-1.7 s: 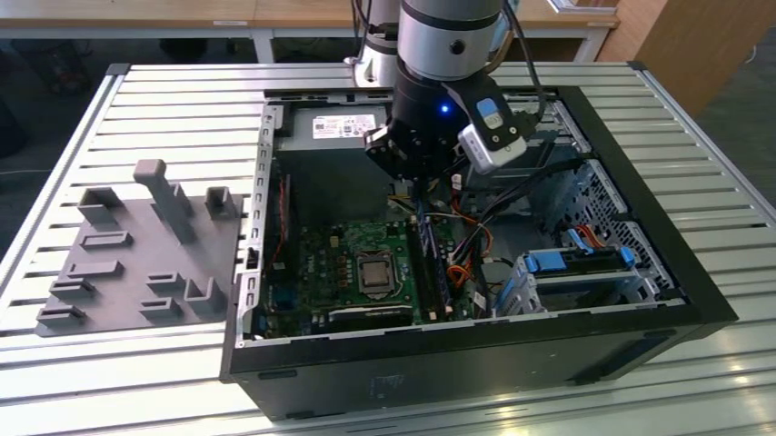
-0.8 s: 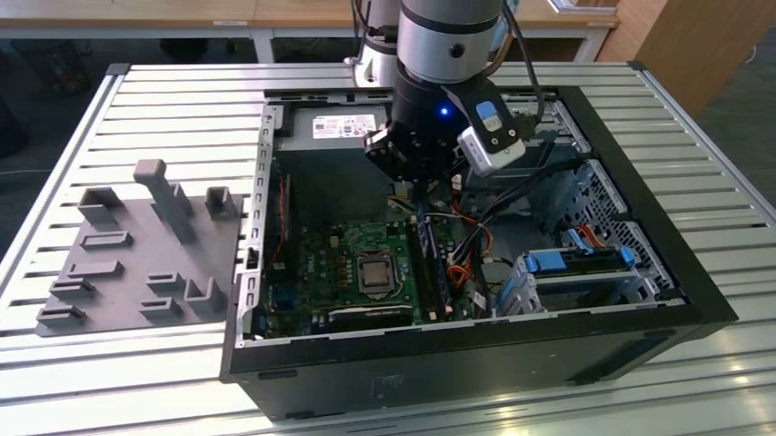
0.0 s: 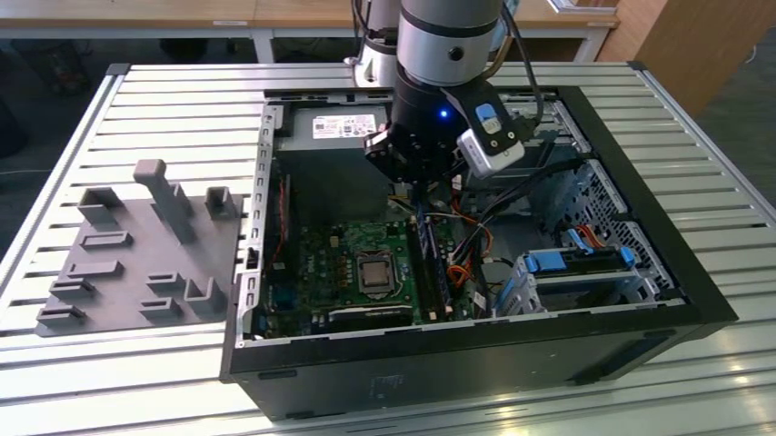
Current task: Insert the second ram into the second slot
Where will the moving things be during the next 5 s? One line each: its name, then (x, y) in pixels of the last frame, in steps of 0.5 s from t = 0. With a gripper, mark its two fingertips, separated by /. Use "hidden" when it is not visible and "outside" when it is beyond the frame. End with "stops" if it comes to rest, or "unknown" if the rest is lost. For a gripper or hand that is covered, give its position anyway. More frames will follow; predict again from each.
gripper: (420, 199)/(417, 199) (420, 200)/(417, 200) (420, 202)/(417, 202) (420, 203)/(418, 204) (420, 204)/(418, 204) (420, 205)/(417, 205) (420, 205)/(417, 205) (420, 206)/(417, 206) (420, 208)/(417, 208) (420, 213)/(418, 214) (421, 218)/(418, 219)

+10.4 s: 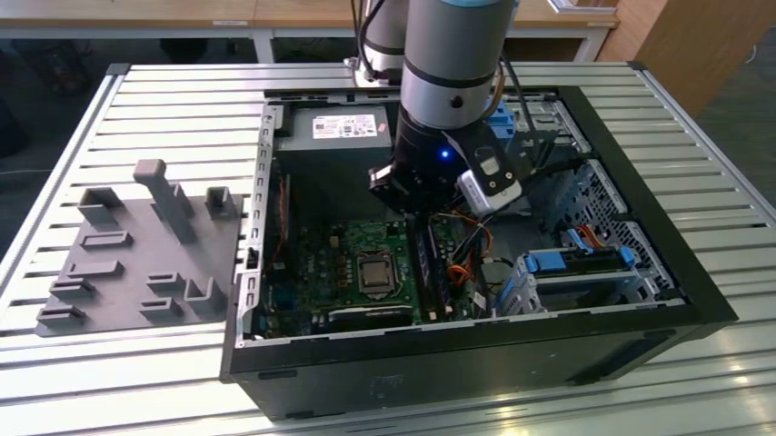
gripper: (422, 228)/(419, 228) (422, 228)/(419, 228) (422, 229)/(419, 229) (421, 231)/(418, 231) (421, 233)/(418, 234) (423, 235)/(421, 235) (423, 238)/(420, 238) (424, 241)/(421, 241) stops

